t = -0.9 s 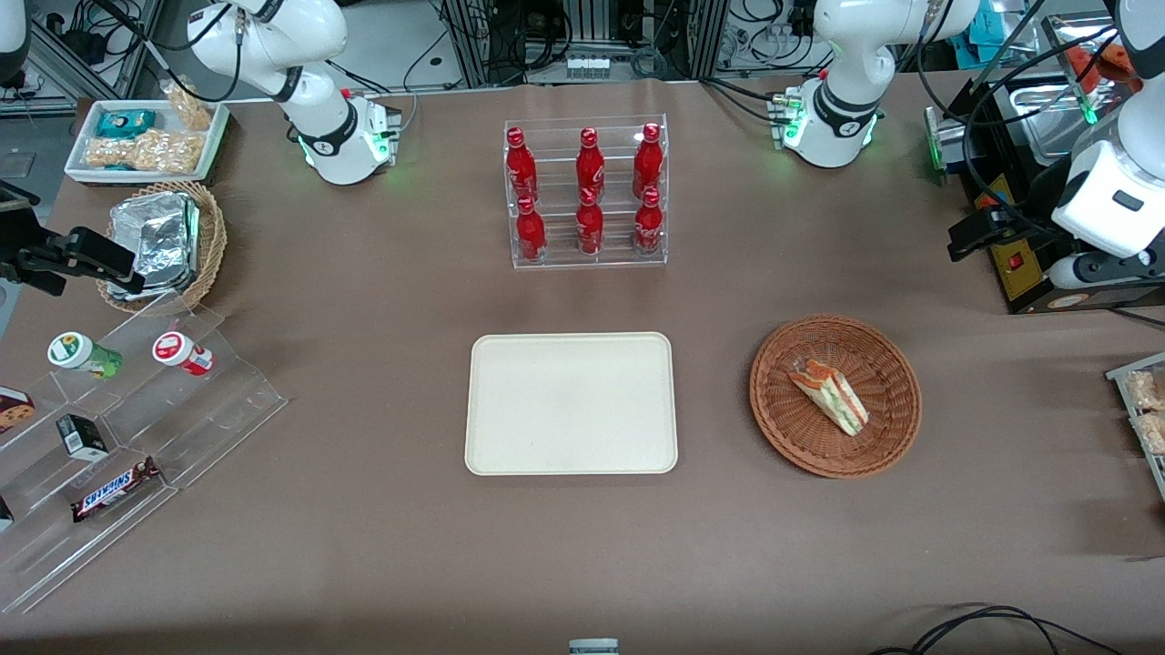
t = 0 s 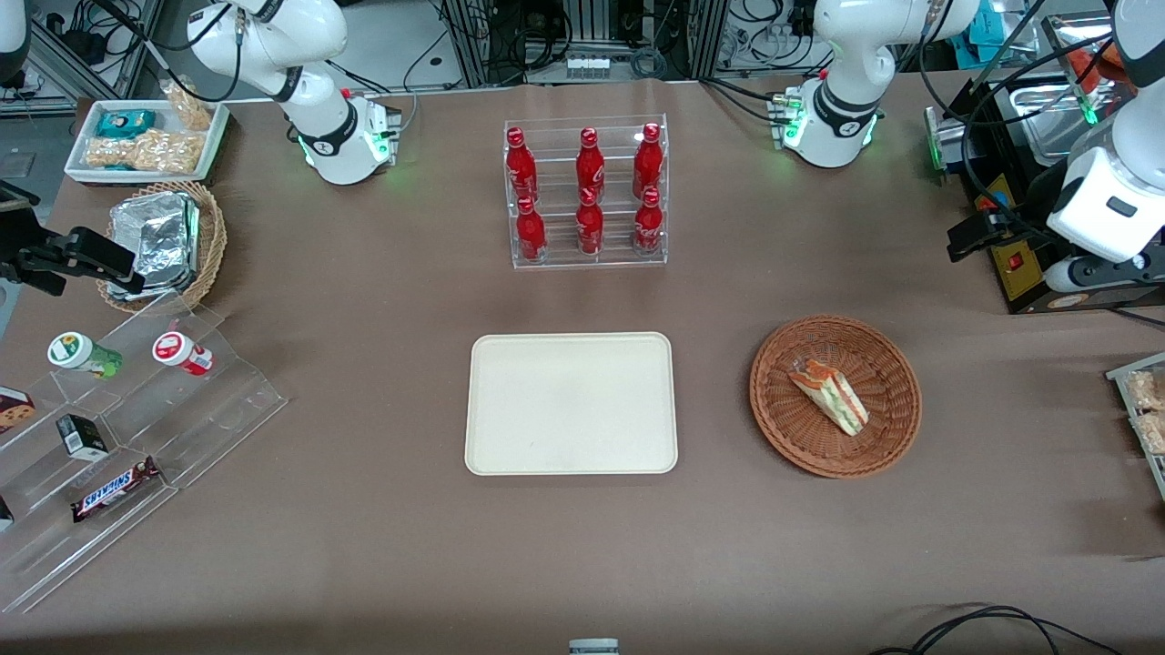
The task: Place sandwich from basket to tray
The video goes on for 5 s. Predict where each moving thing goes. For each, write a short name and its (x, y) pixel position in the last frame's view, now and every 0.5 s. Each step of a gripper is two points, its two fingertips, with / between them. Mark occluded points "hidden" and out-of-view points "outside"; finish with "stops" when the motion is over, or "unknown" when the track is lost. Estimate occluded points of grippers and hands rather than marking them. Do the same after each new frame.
wrapped triangular sandwich: (830, 397) (830, 397) (830, 397) (830, 397) (830, 397) (813, 399) (762, 407) (656, 405) (577, 406) (568, 409) (568, 409)
gripper: (954, 255)/(1025, 243) (902, 298)/(965, 288) (852, 374)/(899, 347) (822, 392)/(848, 351) (817, 405)/(837, 367) (829, 389)/(835, 379) (786, 384)/(794, 381) (639, 377)/(647, 376) (564, 386)/(571, 384) (547, 396)/(569, 391) (561, 362)/(617, 346)

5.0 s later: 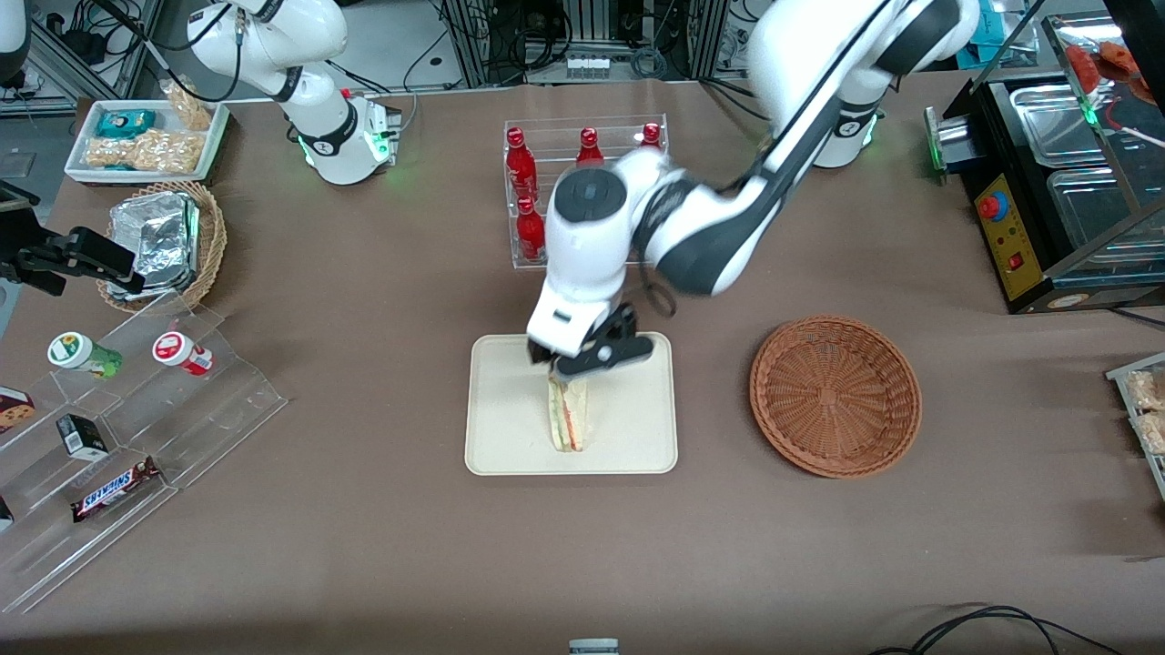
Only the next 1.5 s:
gripper: (554, 368)/(609, 352) (672, 350)/(726, 325) (798, 317)/(859, 298) (929, 253)/(999, 243)

